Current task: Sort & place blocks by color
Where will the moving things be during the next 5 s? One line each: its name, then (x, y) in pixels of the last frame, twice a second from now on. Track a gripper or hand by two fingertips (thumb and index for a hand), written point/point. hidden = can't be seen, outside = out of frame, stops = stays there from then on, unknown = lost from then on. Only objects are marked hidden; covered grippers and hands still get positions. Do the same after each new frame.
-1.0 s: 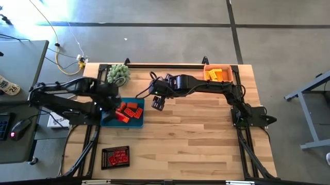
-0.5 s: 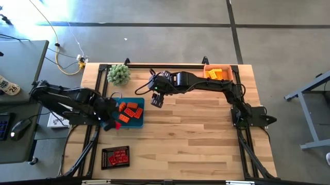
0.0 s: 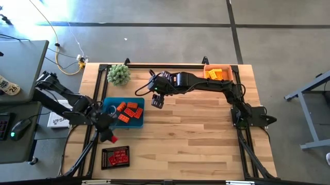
red toy brick: (112, 138) (111, 154) (112, 160) stops
robot's left gripper: (110, 138)/(111, 139) (107, 154)/(107, 157) (109, 162)/(108, 165) (109, 160)/(109, 165) (112, 154)/(111, 158) (126, 134)/(124, 139) (125, 115)/(124, 120) (126, 110)/(124, 115) (130, 111)/(129, 116) (132, 107)/(131, 112) (132, 105)/(132, 109)
robot's right gripper: (154, 95)/(157, 86) (154, 96)/(157, 87) (154, 96)/(157, 87) (155, 96)/(157, 87) (155, 96)/(157, 87) (154, 99)/(157, 90) (153, 104)/(156, 96) (150, 110)/(152, 101) (152, 111)/(155, 102) (164, 102)/(166, 92) (182, 91)/(185, 80)

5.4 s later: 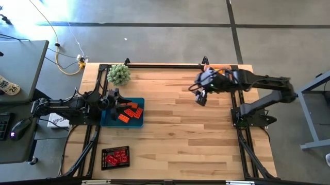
robot's left gripper: (132, 102)/(132, 106) (132, 99)/(132, 104) (132, 98)/(132, 102) (131, 97)/(132, 101) (130, 94)/(132, 99) (127, 91)/(128, 95) (128, 93)/(129, 97) stops
robot's right gripper: (191, 92)/(195, 83) (201, 93)/(205, 85) (207, 96)/(211, 90) (207, 98)/(210, 92) (204, 104)/(207, 98) (202, 105)/(204, 100) stops

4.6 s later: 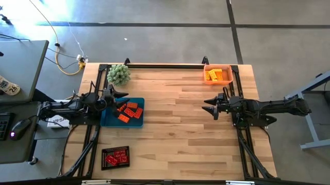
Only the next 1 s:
human hand: outside (2, 137)/(10, 135) (9, 132)/(20, 121)

